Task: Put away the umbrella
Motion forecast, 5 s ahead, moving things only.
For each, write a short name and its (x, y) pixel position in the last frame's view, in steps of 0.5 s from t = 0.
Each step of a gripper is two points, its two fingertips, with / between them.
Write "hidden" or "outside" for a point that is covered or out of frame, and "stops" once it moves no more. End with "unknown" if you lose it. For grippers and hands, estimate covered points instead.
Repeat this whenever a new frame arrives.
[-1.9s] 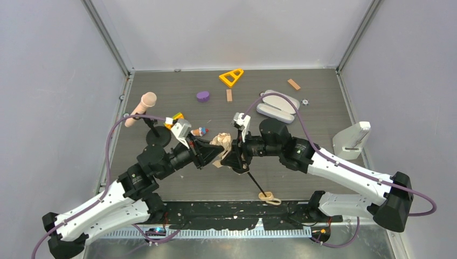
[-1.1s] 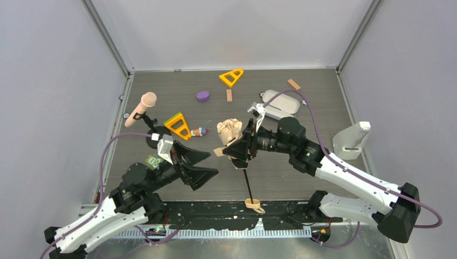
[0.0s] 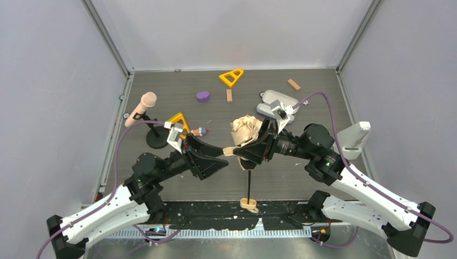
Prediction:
beige folding umbrella: (246, 149) (247, 151) (247, 152) (247, 154) (247, 155) (250, 154) (251, 156) (248, 161) (245, 167) (245, 171) (244, 173)
robot's left gripper: (226, 150)/(228, 160) (228, 146)/(229, 152) (230, 150)/(230, 150) (229, 152)/(229, 152) (232, 151)/(232, 151) (241, 151)/(241, 151) (239, 148)/(241, 155) (211, 147)/(220, 158) (230, 138)/(234, 156) (236, 150)/(236, 152) (234, 147)/(235, 150)
robot's right gripper: (234, 150)/(235, 142) (234, 153)/(235, 145) (234, 153)/(236, 145) (234, 156)/(235, 148) (233, 157)/(234, 149) (236, 156)/(237, 149) (238, 155)/(240, 147) (240, 157)/(241, 148) (229, 176)/(228, 167) (230, 176)/(230, 167) (228, 168)/(232, 159)

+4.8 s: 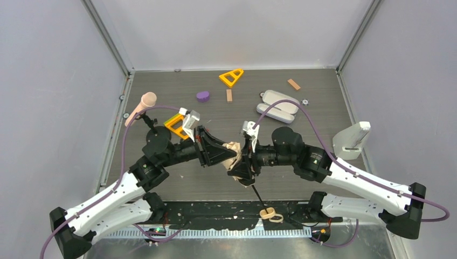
beige folding umbrella: (244, 174) (242, 172) (240, 170) (239, 170) (241, 170) hidden hidden hidden hidden (272, 99) (278, 103)
robot's left gripper: (234, 148)/(235, 151) (232, 146)/(234, 149) (231, 144)/(233, 146) (230, 143)/(232, 145) (230, 144)/(233, 146) (228, 121)/(231, 126) (232, 155)/(235, 160) (236, 156)/(238, 160) (214, 123)/(229, 141) (194, 108)/(210, 121) (192, 116)/(208, 126)
robot's right gripper: (229, 171)/(232, 162) (226, 167)/(232, 157) (226, 164)/(238, 153) (229, 163)/(242, 152) (229, 163)/(240, 155) (216, 138)/(228, 128) (221, 162)/(229, 154) (222, 162)/(231, 155) (236, 133)/(245, 127) (264, 102)/(273, 96) (277, 109)/(284, 104)

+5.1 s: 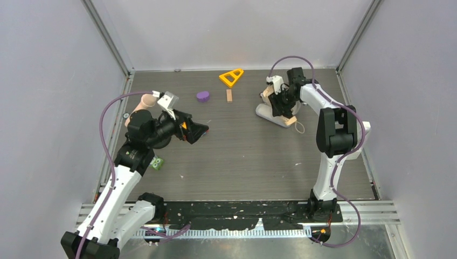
beige folding umbrella: (278, 107) (278, 98) (278, 95) (276, 114) (268, 119) (247, 133) (243, 139) (243, 142) stops
lavender clamshell case: (278, 111) (278, 111) (279, 111) (280, 117) (273, 122) (250, 139) (245, 143) stops
robot's right gripper: (274, 115)/(280, 110) (270, 122)/(276, 117) (273, 105)/(279, 100) (271, 125)/(277, 120) (264, 130)/(270, 125) (238, 150)/(244, 145) (245, 153)/(251, 148) (241, 156)/(252, 145) (241, 148)/(253, 132) (240, 151)/(248, 139) (243, 147)/(245, 143)

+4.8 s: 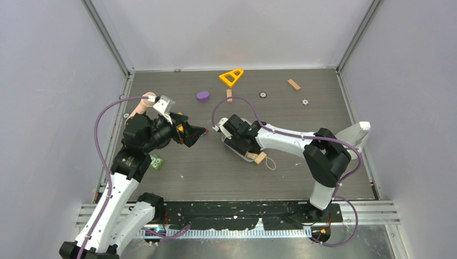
beige folding umbrella: (243, 145) (243, 145) (243, 146) (243, 148) (243, 149) (240, 152) (236, 153) (232, 155) stops
lavender clamshell case: (244, 145) (244, 145) (243, 146) (243, 147) (246, 149) (244, 151) (239, 151) (235, 152) (236, 149) stops
robot's left gripper: (188, 117)/(205, 128) (188, 117)/(205, 128) (188, 117)/(205, 128) (188, 117)/(205, 128) (188, 117)/(205, 127) (188, 117)/(205, 127) (188, 118)/(205, 127) (188, 118)/(205, 127) (189, 118)/(205, 127) (194, 129)/(208, 132) (208, 142)/(221, 143)
robot's right gripper: (242, 150)/(247, 141) (242, 146)/(244, 143) (239, 153)/(246, 142) (241, 156)/(248, 146) (242, 156)/(249, 147) (238, 157)/(245, 149) (234, 165)/(241, 158) (227, 161)/(236, 154) (223, 147)/(237, 134) (259, 116)/(278, 112) (254, 128)/(271, 124)

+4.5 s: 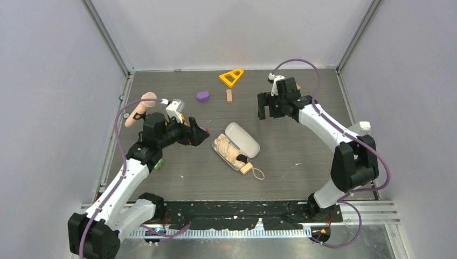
beige folding umbrella: (233, 154) (232, 155) (231, 157) (231, 158) (230, 159) (230, 160) (230, 161) (230, 161) (228, 161) (225, 160) (223, 160)
lavender clamshell case: (236, 146) (234, 148) (231, 151) (230, 152) (230, 153) (230, 154) (230, 154) (230, 155) (228, 155) (226, 154) (223, 155)
robot's left gripper: (195, 130)/(209, 133) (209, 142)/(222, 143) (214, 147)/(220, 147) (213, 148)/(220, 148) (206, 151)/(216, 151) (211, 148)/(221, 145) (224, 149)/(225, 149) (222, 151)/(223, 150) (220, 152)/(221, 151) (219, 150)/(219, 150) (216, 152)/(217, 152)
robot's right gripper: (258, 116)/(277, 113) (253, 129)/(269, 125) (239, 144)/(253, 139) (234, 152)/(248, 148) (234, 155)/(248, 151) (230, 159)/(244, 154) (230, 159)/(245, 154) (227, 161)/(240, 160) (223, 160)/(234, 160) (218, 161)/(230, 160) (214, 167)/(231, 159)

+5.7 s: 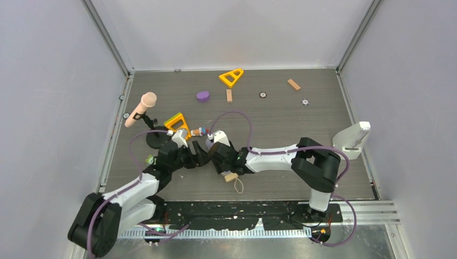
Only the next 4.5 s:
beige folding umbrella: (221, 160) (220, 158) (218, 157) (217, 157) (218, 165) (218, 167) (212, 157) (208, 143) (207, 146) (206, 154)
lavender clamshell case: (221, 155) (218, 153) (215, 151) (213, 151) (214, 161) (214, 164) (208, 158) (205, 143) (204, 145) (204, 152)
robot's left gripper: (200, 157)/(212, 155) (185, 157)/(201, 156) (183, 132)/(196, 151) (199, 124)/(198, 160) (222, 139)/(207, 179) (226, 159)/(219, 174) (215, 141)/(215, 156) (211, 129)/(215, 139) (210, 129)/(215, 138) (191, 126)/(199, 150)
robot's right gripper: (220, 165)/(231, 159) (234, 161)/(245, 156) (214, 151)/(218, 142) (221, 175)/(212, 159) (226, 184)/(213, 169) (224, 184)/(212, 170) (228, 165)/(219, 142) (213, 165)/(216, 138) (211, 153)/(212, 148) (211, 161)/(211, 153)

